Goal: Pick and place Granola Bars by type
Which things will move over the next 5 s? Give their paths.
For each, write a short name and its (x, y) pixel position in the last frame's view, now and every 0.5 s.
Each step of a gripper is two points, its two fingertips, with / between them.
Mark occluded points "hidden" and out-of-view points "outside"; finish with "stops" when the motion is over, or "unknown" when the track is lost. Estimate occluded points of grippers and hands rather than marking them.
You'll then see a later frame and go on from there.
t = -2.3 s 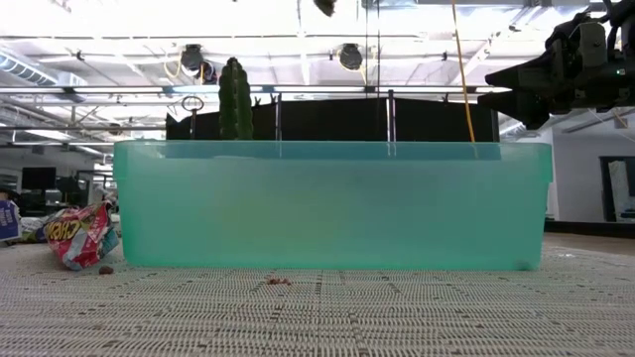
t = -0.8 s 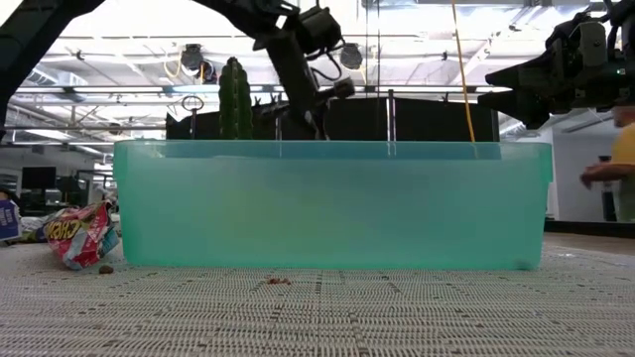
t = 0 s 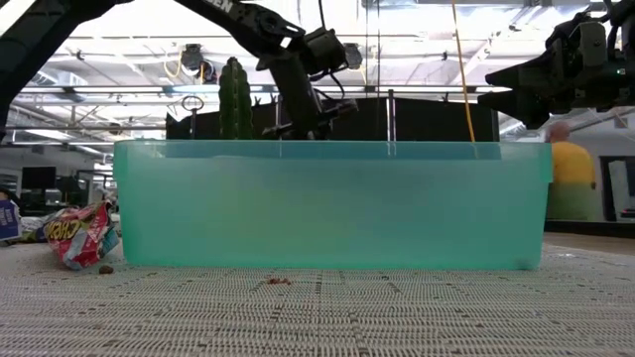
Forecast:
left gripper: (316, 167)/(323, 165) (307, 171)/(314, 170) (294, 181)/(302, 180) (290, 194)/(298, 193) (289, 205)/(300, 204) (281, 205)/(313, 202) (282, 192)/(324, 187) (293, 151)/(328, 145) (291, 106)/(320, 91) (279, 67)/(307, 37) (197, 67)/(222, 45)

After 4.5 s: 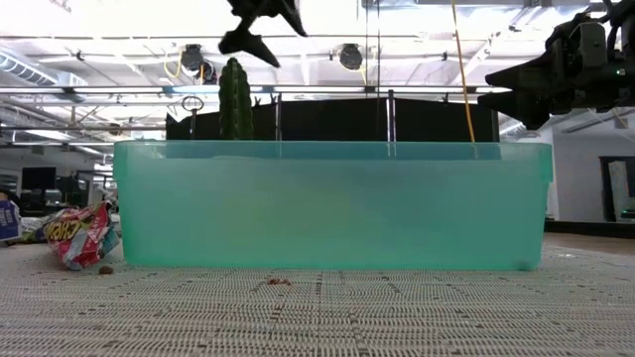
left gripper: (279, 67)/(307, 37) (197, 67)/(222, 45) (156, 65)/(184, 54) (110, 119)/(146, 118) (89, 155)/(132, 157) (80, 185)/(127, 187) (78, 210)/(128, 210) (69, 222)/(122, 221) (64, 230)/(117, 229) (66, 233)/(111, 231) (76, 233)/(99, 232)

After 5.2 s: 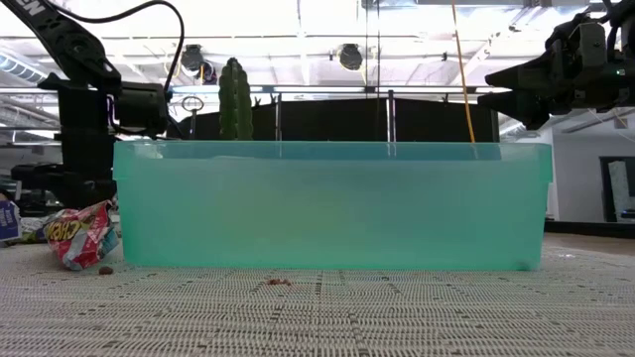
red and silver granola bar: hidden hidden hidden (232, 48) (275, 51) (312, 79) (319, 111) hidden hidden hidden hidden
left gripper: (81, 233)/(93, 232) (116, 181)/(128, 179) (159, 122)/(170, 118) (205, 61)/(216, 55) (261, 51)/(270, 45) (303, 76)/(312, 72) (311, 130)/(320, 127) (310, 179)/(319, 177) (311, 205)/(319, 203) (306, 218)/(315, 216) (298, 218)/(323, 214)

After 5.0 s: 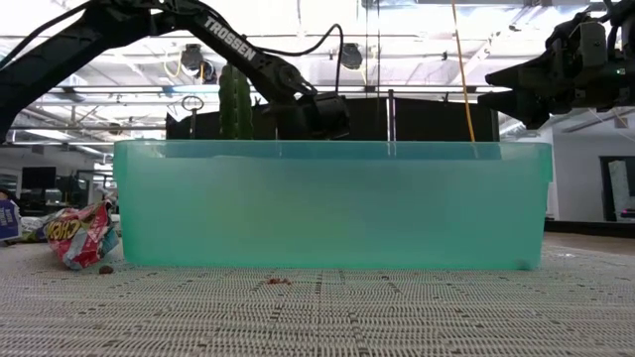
left gripper: (298, 218)/(323, 214) (295, 206)/(331, 201) (297, 178)/(335, 174) (295, 132)/(325, 126) (273, 57)/(286, 35) (260, 20)/(272, 0) outside (107, 44)/(142, 31) (60, 120)/(126, 110) (14, 197)/(110, 188) (27, 229)/(117, 220)

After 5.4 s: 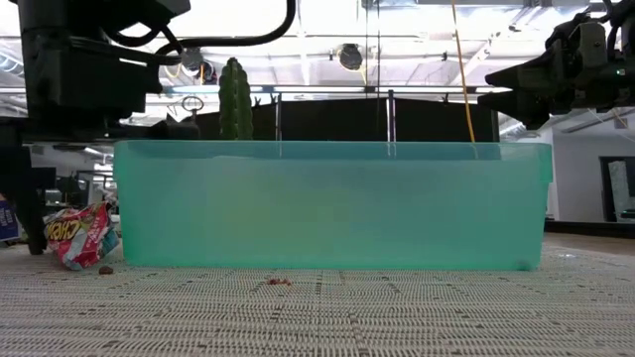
red Chewy granola bar: (80, 237) (78, 233) (75, 199) (69, 98) (139, 0) (203, 0) (264, 15) (290, 70) (318, 113) hidden hidden
left gripper: (37, 254)/(122, 246) (39, 250)/(97, 242) (44, 217)/(68, 210) (20, 149)/(50, 139) outside outside (243, 18)/(255, 15) (279, 71)/(288, 68) (311, 112)/(319, 110) (330, 152)/(338, 150) (335, 183)/(343, 181)

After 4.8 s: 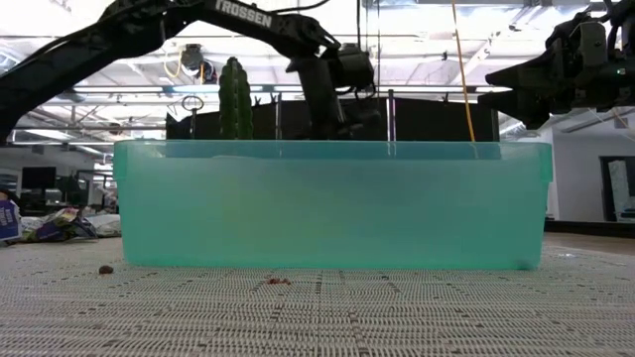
left gripper: (335, 173)/(343, 171) (335, 195)/(343, 193) (331, 207)/(339, 205) (323, 209)/(345, 205) (315, 205)/(350, 197) (312, 162)/(344, 154) (307, 116)/(338, 105) (285, 54)/(313, 30) (237, 25)/(266, 0) (189, 43)/(219, 22) (160, 83)/(186, 65)

